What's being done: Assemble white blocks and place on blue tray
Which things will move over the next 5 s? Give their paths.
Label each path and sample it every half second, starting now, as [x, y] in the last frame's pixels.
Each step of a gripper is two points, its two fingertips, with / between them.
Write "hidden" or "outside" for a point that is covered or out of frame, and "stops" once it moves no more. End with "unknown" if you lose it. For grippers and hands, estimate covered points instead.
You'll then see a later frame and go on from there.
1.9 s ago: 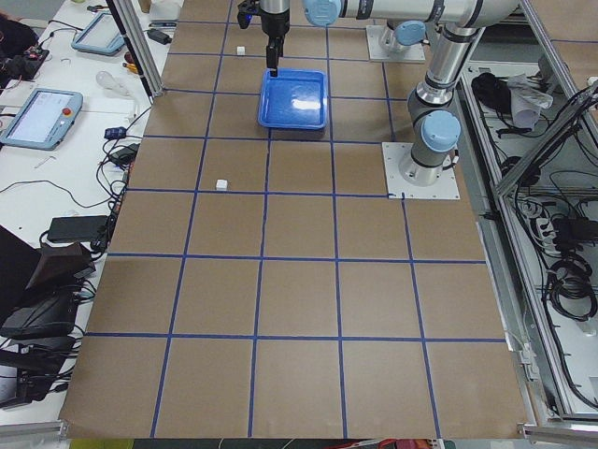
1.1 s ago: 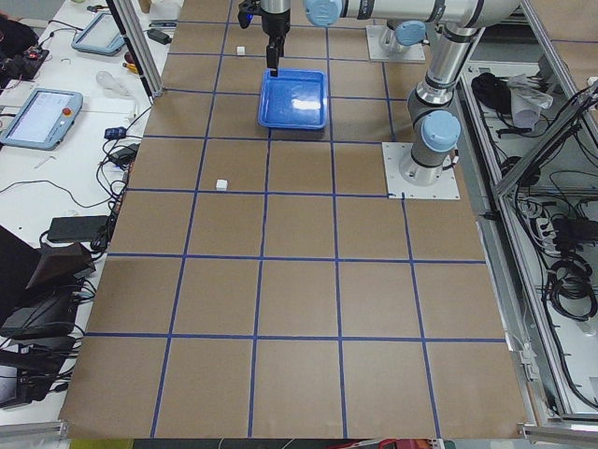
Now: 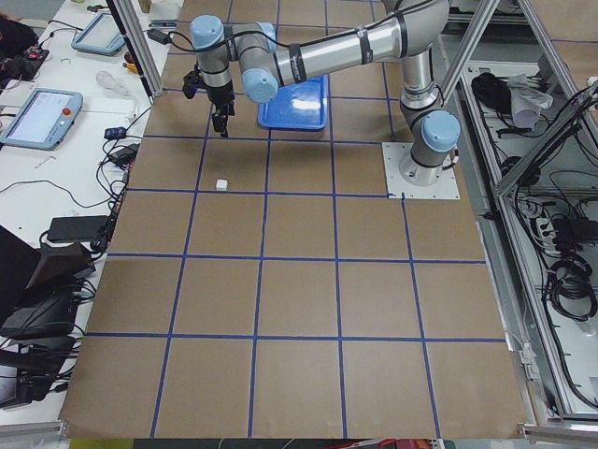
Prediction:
white block: [221, 185] [221, 185] [221, 185] [221, 185] [221, 185] [221, 184] [226, 167] [235, 136] [250, 115] [268, 102] [277, 95]
robot's left gripper: [226, 137]/[232, 117] [213, 181]/[219, 161] [216, 191]/[222, 171] [220, 193]/[225, 173] [221, 193]/[226, 176] [222, 190]/[225, 182] [222, 178]/[224, 171] [232, 140]/[235, 133] [253, 117]/[255, 110] [269, 107]/[270, 101] [276, 99]/[277, 93]
robot's right gripper: outside [280, 5]/outside [271, 15]/[252, 7] [252, 25]/[233, 20] [241, 33]/[222, 31] [243, 41]/[227, 41] [247, 46]/[230, 46] [248, 48]/[232, 48] [246, 51]/[235, 51] [243, 50]/[236, 50] [245, 43]/[237, 43]

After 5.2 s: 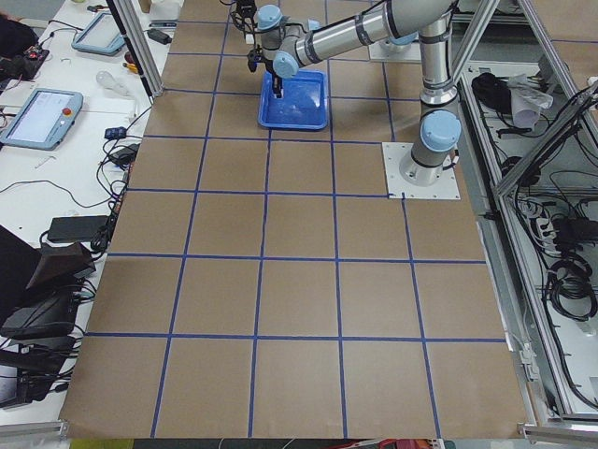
white block: [279, 94] [284, 95] [289, 97] [294, 98] hidden hidden hidden hidden hidden hidden hidden
robot's left gripper: [279, 98]/[280, 92] [286, 104]/[286, 98] [290, 102]/[290, 96] [294, 101]/[293, 95] [295, 104]/[294, 92] [288, 104]/[287, 92] [290, 102]/[290, 101] [295, 103]/[295, 103] stops
robot's right gripper: [252, 39]/[244, 40] [279, 34]/[271, 35] [297, 41]/[289, 41] [300, 53]/[292, 53] [300, 55]/[291, 55] [296, 62]/[287, 62] [292, 81]/[284, 81] [294, 85]/[286, 85] [295, 87]/[287, 87] stops

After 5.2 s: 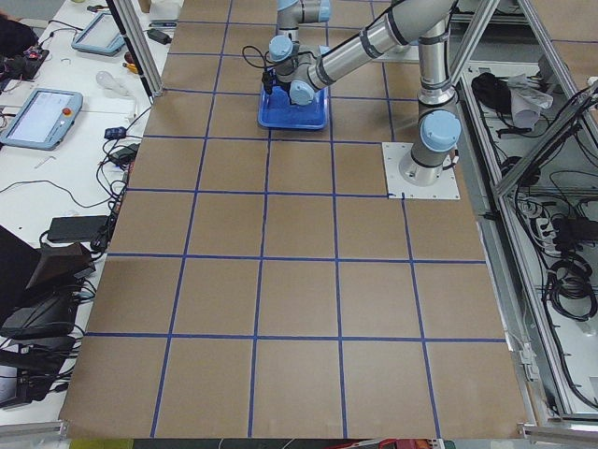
robot's left gripper: [295, 103]/[295, 103] [295, 103]/[295, 103] [294, 102]/[294, 102] [294, 102]/[294, 102] [293, 103]/[293, 103] [293, 101]/[293, 101] [293, 100]/[293, 99] [282, 91]/[282, 91] [271, 84]/[271, 84] [272, 80]/[272, 80] [277, 79]/[279, 67]
robot's right gripper: [295, 91]/[287, 92] [295, 92]/[287, 92] [302, 90]/[282, 92] [295, 81]/[274, 81] [286, 44]/[265, 44] [283, 5]/[261, 4] outside outside outside stops

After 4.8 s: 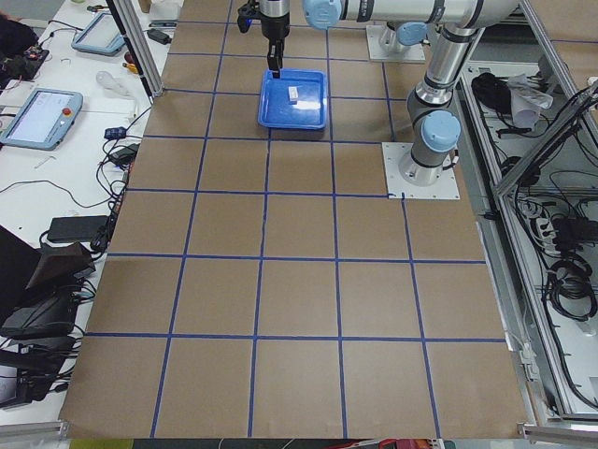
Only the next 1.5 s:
robot's left gripper: [277, 79]/[278, 71] [277, 78]/[280, 60] stops

